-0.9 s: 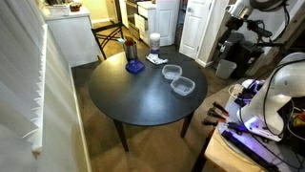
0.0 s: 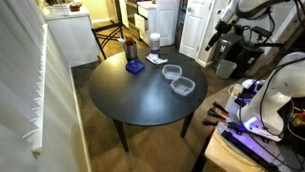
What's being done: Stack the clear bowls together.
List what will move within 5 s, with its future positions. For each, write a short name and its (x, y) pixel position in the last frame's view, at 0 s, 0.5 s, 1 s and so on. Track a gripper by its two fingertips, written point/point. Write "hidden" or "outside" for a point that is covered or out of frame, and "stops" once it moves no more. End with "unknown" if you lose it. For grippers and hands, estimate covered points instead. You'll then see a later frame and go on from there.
gripper: (210, 47)/(206, 51) (200, 53)/(195, 58) (193, 55)/(189, 60) (193, 55)/(189, 60) (187, 66)/(183, 70) (183, 72)/(178, 77) (183, 78)/(178, 84) (184, 78)/(179, 84) (183, 80)/(181, 83) (182, 82)/(182, 82) (184, 79)/(183, 80)

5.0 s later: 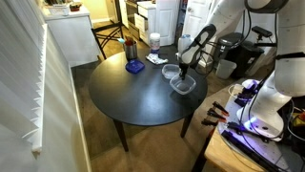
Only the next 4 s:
clear plastic bowl: (183, 84) (182, 77) (178, 68) (180, 63) (174, 65) (174, 68) (173, 70) stops
gripper: (184, 79)/(183, 80) (184, 73)/(184, 74) (183, 68)/(183, 68) (187, 64)/(186, 64) (183, 68)/(182, 68) (180, 69)/(178, 69) (182, 69)/(177, 68) (190, 63)/(181, 62) (193, 61)/(184, 60)

